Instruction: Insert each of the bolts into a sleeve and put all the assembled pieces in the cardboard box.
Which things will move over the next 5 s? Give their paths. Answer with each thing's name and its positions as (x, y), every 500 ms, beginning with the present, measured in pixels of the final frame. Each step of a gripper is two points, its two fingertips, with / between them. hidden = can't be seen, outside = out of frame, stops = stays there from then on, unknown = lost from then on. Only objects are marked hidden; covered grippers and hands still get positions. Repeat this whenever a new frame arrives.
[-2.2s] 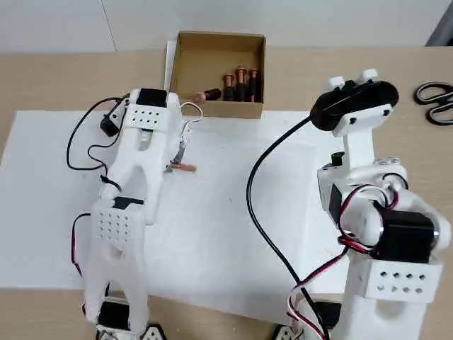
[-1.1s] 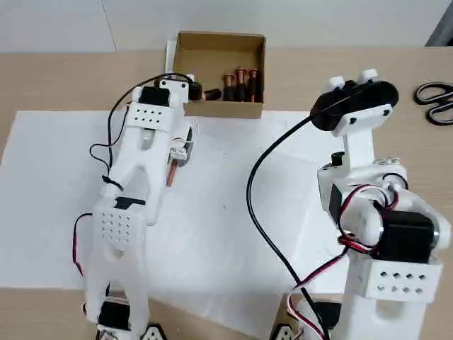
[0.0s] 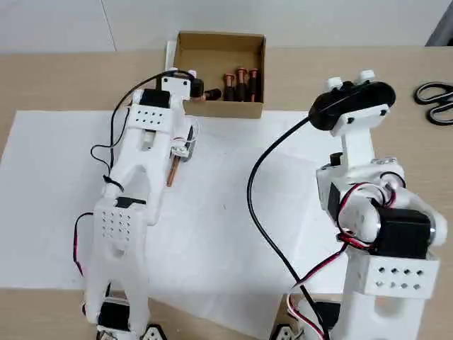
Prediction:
copper bolt: (174, 170) (178, 166) (173, 147) (165, 121) (185, 125) (218, 147) (223, 147) (224, 153) (227, 166) (230, 186) (234, 188)
black sleeve: (337, 161) (337, 159) (340, 161) hidden (252, 187) (236, 196) (236, 197) (236, 197) (236, 197) (236, 197) (237, 193)
left gripper: (173, 158)/(181, 161) (177, 154)/(185, 157) (172, 133)/(180, 136) (160, 117)/(172, 117) (178, 126)/(192, 124) (213, 147)/(227, 146) (217, 147)/(232, 145) (219, 154)/(234, 152) (222, 167)/(236, 166) (220, 184)/(237, 182) (200, 184)/(222, 183)
right gripper: (331, 165)/(345, 162) (330, 163)/(345, 160) (331, 162)/(347, 160) (318, 164)/(333, 162) (272, 180)/(287, 175) (229, 200)/(243, 193) (229, 200)/(243, 193) (229, 200)/(243, 193) (229, 200)/(243, 193) (229, 200)/(243, 193) (231, 196)/(244, 189)

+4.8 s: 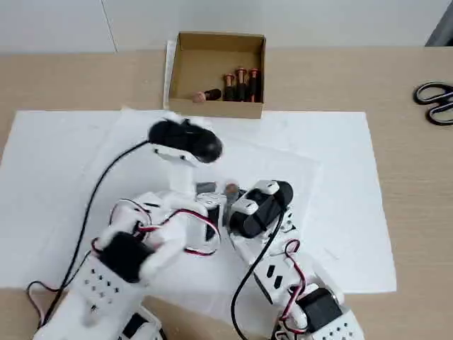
copper bolt: (232, 193) (238, 182) (243, 171) hidden hidden hidden hidden (224, 84) stops
black sleeve: (236, 197) (240, 187) (243, 176) hidden hidden hidden hidden (224, 78) stops
left gripper: (214, 186)/(234, 182) (179, 182)/(205, 184) (144, 178)/(175, 186) (146, 183)/(172, 190) (149, 191)/(169, 195) (151, 193)/(168, 197) (142, 185)/(163, 190) (125, 173)/(152, 178) (107, 178)/(136, 181) (107, 180)/(136, 183) (132, 171)/(157, 174)
right gripper: (229, 200)/(243, 193) (233, 189)/(247, 183) (236, 178)/(251, 173) (224, 129)/(239, 122) (213, 84)/(229, 78) (208, 58)/(232, 51) (223, 35)/(256, 25) (286, 17)/(337, 4) (380, 86)/(435, 78) (381, 172)/(418, 174) (306, 178)/(342, 174)

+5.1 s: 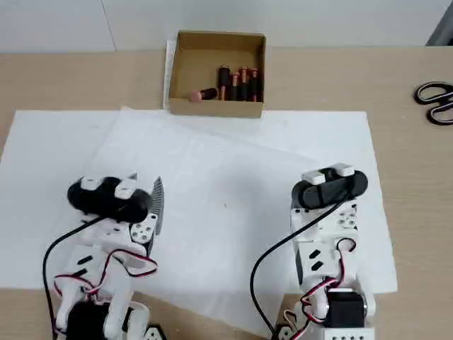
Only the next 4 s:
left gripper: (136, 174)/(160, 176) (138, 184)/(149, 187) (138, 192)/(151, 194) stops
right gripper: (299, 186)/(330, 182) (292, 193)/(314, 190) (292, 197)/(318, 193) stops

